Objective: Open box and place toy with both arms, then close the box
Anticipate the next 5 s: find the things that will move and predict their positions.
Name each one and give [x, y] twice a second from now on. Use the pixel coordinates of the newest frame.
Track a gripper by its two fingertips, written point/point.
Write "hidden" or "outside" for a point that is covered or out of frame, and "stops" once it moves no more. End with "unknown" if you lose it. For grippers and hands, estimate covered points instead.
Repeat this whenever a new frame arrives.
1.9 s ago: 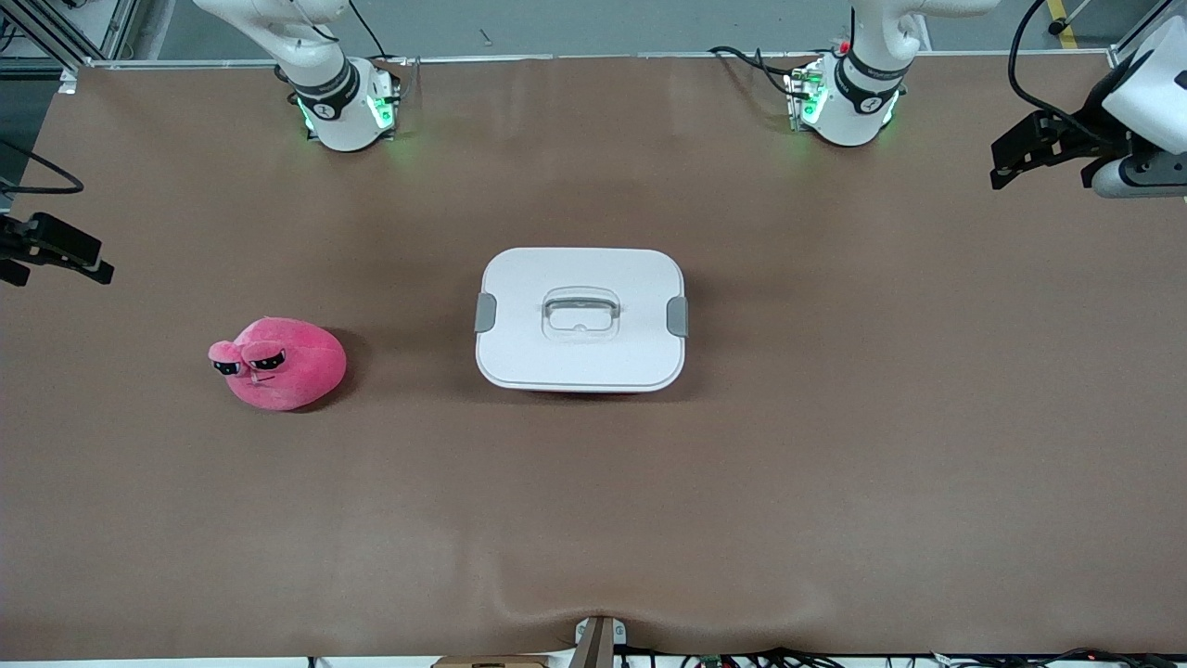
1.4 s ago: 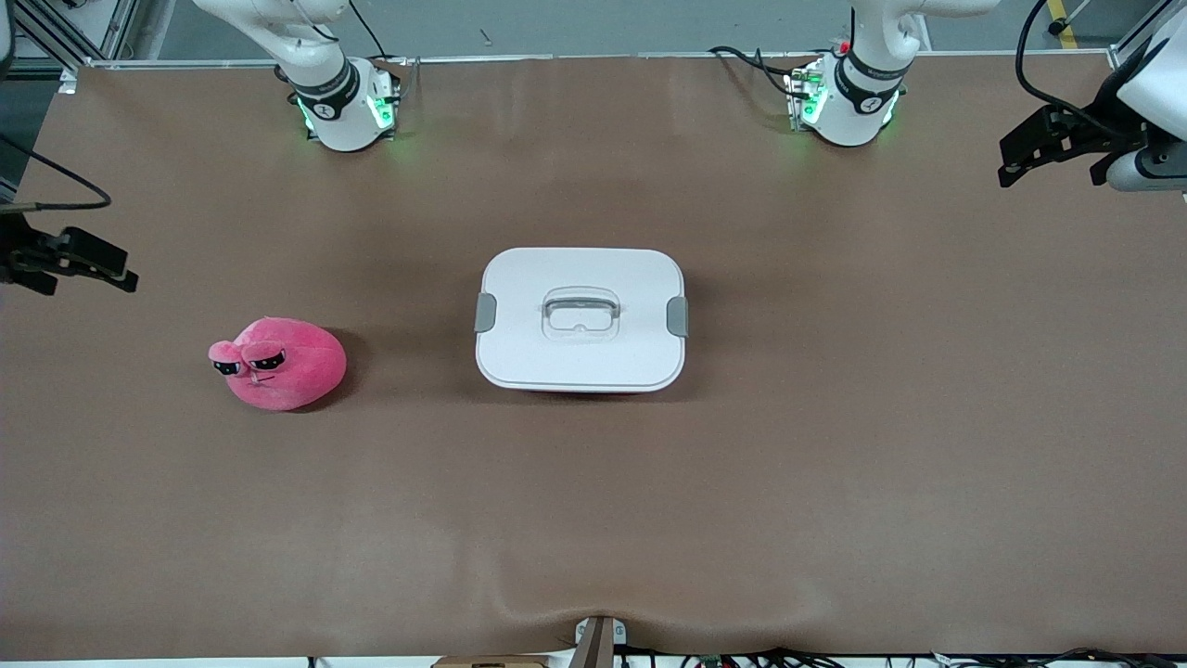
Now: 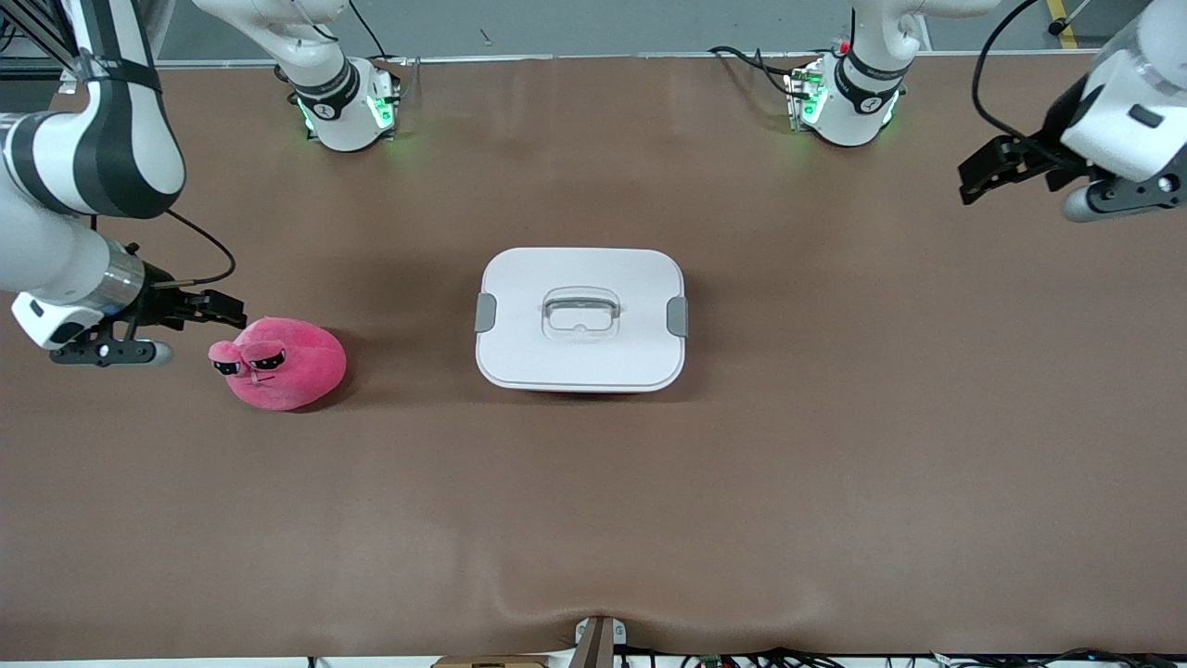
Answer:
pink plush toy: [282, 364] [282, 364] [282, 364] [282, 364] [282, 364] [282, 364] [283, 364] [282, 364] [280, 365] [294, 363] [309, 361]
robot's left gripper: [966, 198]/[1045, 185] [887, 222]/[957, 197] [806, 247]/[864, 210] [736, 274]/[779, 227] [690, 294]/[706, 237] [640, 301]/[640, 243] [601, 305]/[597, 255] [588, 315]/[584, 281] [583, 311]/[581, 288] [583, 309]/[582, 293] [583, 305]/[583, 299]
robot's right gripper: [183, 324]/[241, 322] [220, 327]/[273, 323] [223, 334]/[270, 330] [229, 344]/[272, 340] [237, 345]/[269, 342] [238, 346]/[270, 343] [249, 346]/[266, 344] [247, 342]/[249, 342] [228, 336]/[231, 335] [229, 338]/[232, 337] [254, 341]/[257, 339]

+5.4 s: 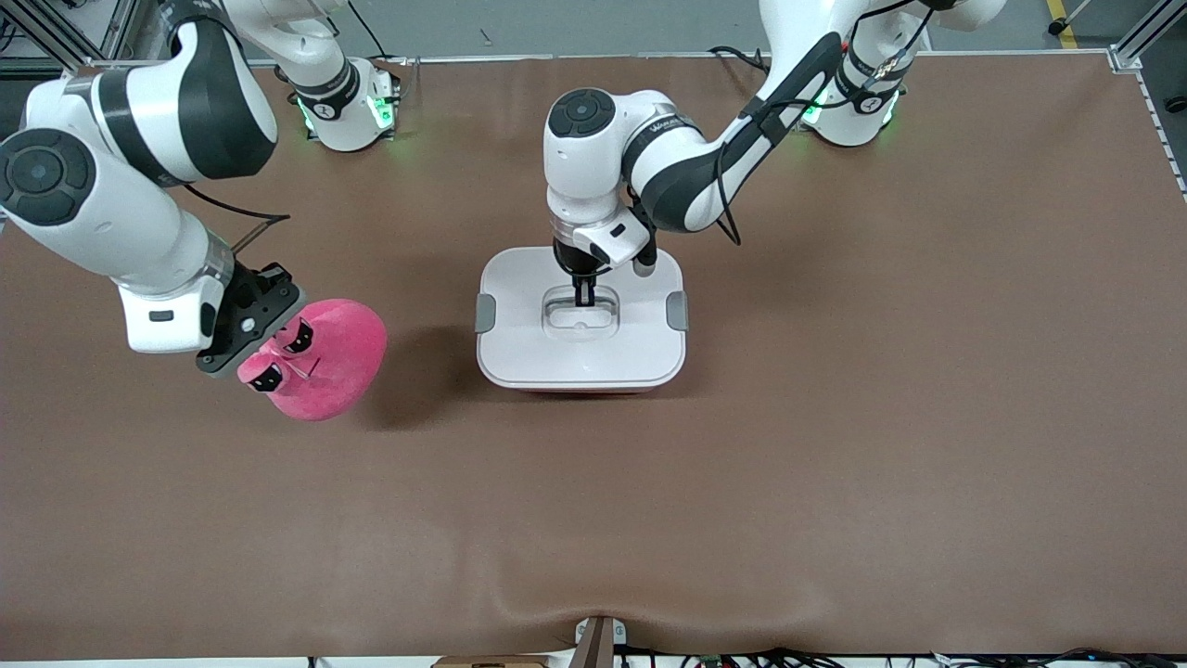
pink plush toy: [319, 360] [347, 347] [390, 328] [431, 308] [464, 297] [477, 306] [487, 305] [508, 302] [532, 307] [603, 331] [599, 332]
white box lid with grey handle: [582, 317] [581, 319] [616, 306] [704, 305] [799, 315] [853, 314] [868, 311] [879, 309] [884, 308] [883, 307] [856, 304]
robot's left gripper: [583, 304]/[583, 300] [580, 305]/[581, 302] [607, 287]/[608, 284] [721, 294]/[721, 290] [821, 309]/[822, 305] [871, 313]/[873, 309] [882, 310]/[884, 306] [901, 308]/[904, 304] [903, 307]/[906, 304] [903, 307]/[906, 304] [883, 304]/[886, 300]
robot's right gripper: [274, 330]/[277, 328] [303, 315]/[305, 313] [342, 293]/[343, 290] [422, 255]/[422, 252] [443, 250]/[443, 248] [459, 263]/[459, 260] [469, 264]/[469, 262] [489, 256]/[488, 253] [490, 263]/[488, 250] [490, 278]/[485, 228] [428, 303]/[437, 246]

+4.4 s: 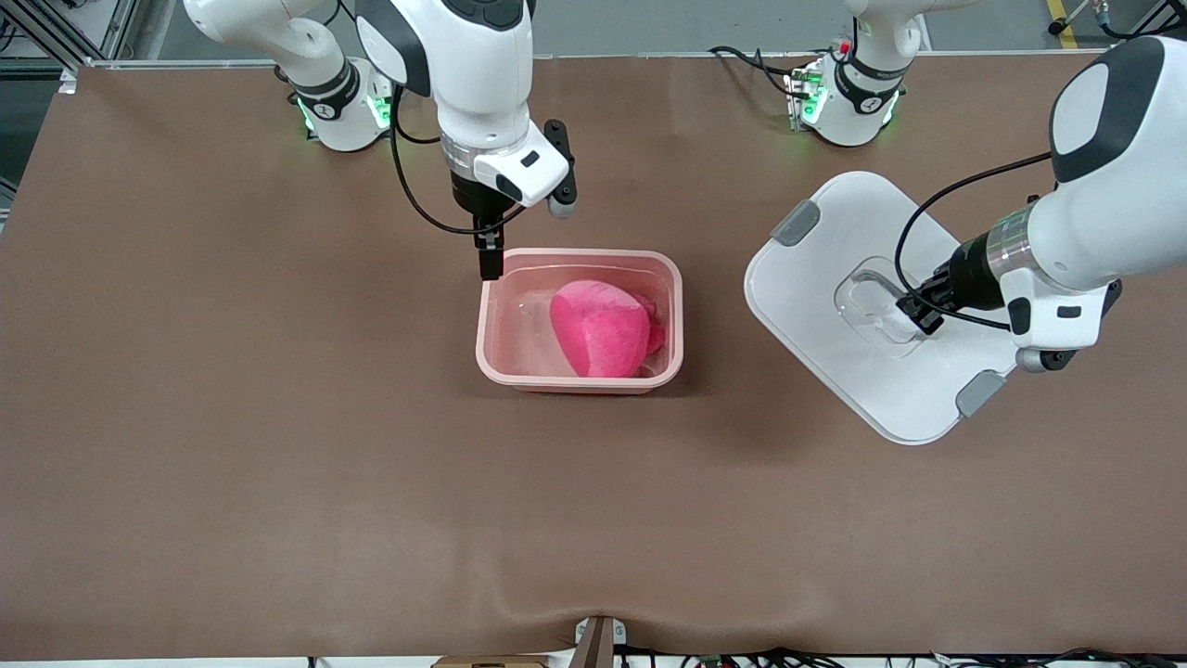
white box lid with grey handle: [885, 308] [876, 304] [798, 304] [741, 309] [684, 314] [629, 319] [607, 318] [585, 317] stops
robot's left gripper: [903, 307]/[906, 304] [894, 305]/[897, 302] [811, 304]/[813, 300] [748, 315]/[750, 311] [681, 317]/[682, 313] [635, 311]/[635, 307] [602, 308]/[602, 305] [585, 304]/[585, 300] stops
robot's right gripper: [490, 275]/[486, 233] [459, 292]/[462, 237] [364, 297]/[403, 245] [277, 275]/[347, 243] [117, 275]/[202, 262] [67, 261]/[143, 263] [55, 258]/[129, 263] stops

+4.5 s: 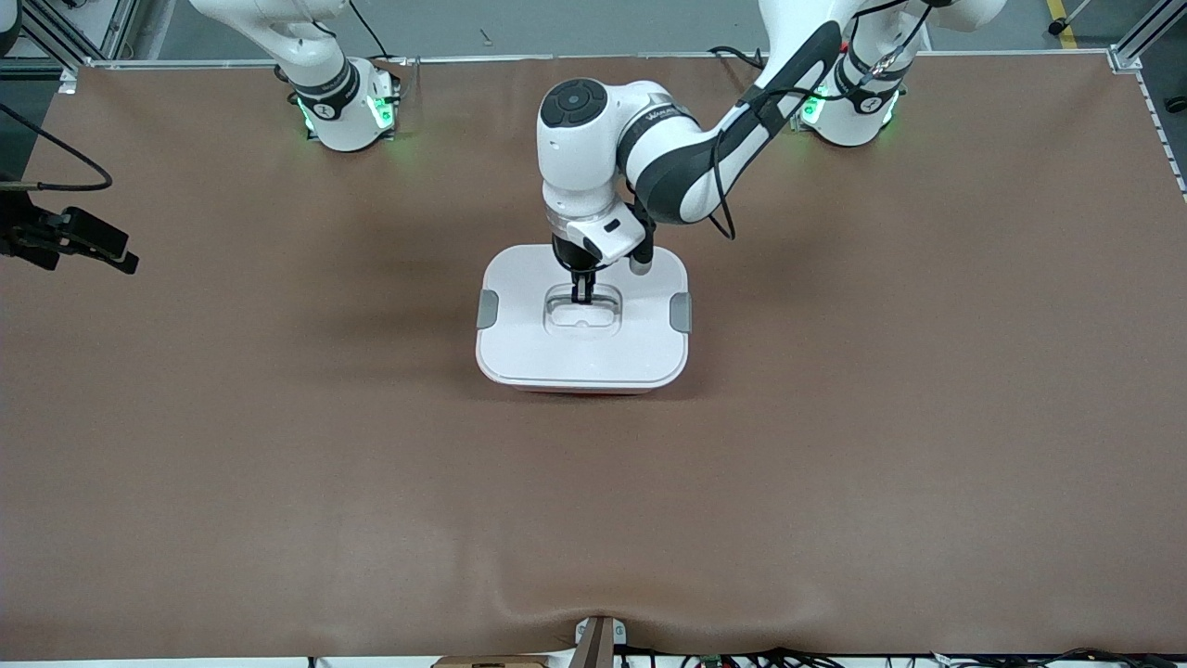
robot's left gripper: [584, 302]/[584, 298] [581, 300]/[581, 297] [579, 302]/[579, 299] [582, 303]/[583, 300] [583, 309]/[584, 298] [593, 321]/[596, 276] [673, 341]/[690, 286] [774, 343]/[810, 291] [849, 324]/[903, 285] [909, 285]/[979, 261] [981, 238]/[1061, 229]
robot's right gripper: [59, 263]/[132, 267] [59, 263]/[132, 267] [67, 264]/[140, 266] [67, 264]/[141, 267] [65, 264]/[139, 266] [71, 264]/[145, 265] [76, 264]/[151, 265] stops

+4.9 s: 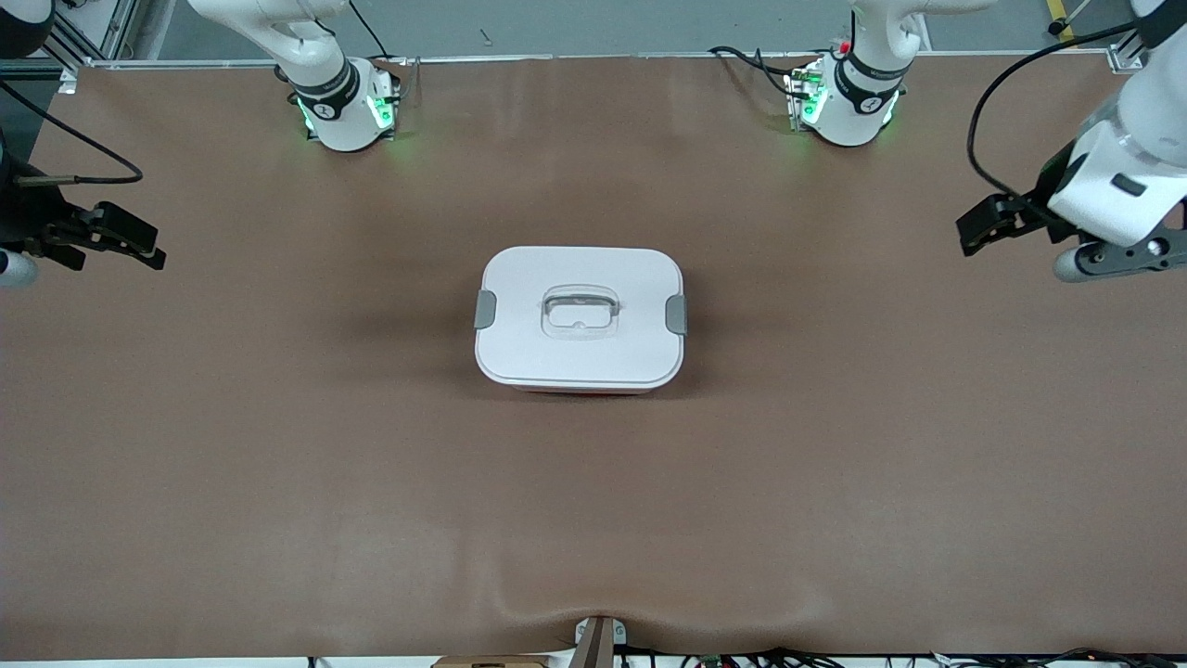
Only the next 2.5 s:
robot's left gripper: [965, 251]/[1044, 238] [1009, 212]/[1087, 205] [1009, 198]/[1088, 190] [987, 197]/[1066, 193] [1010, 206]/[1090, 199] [1011, 211]/[1090, 204]

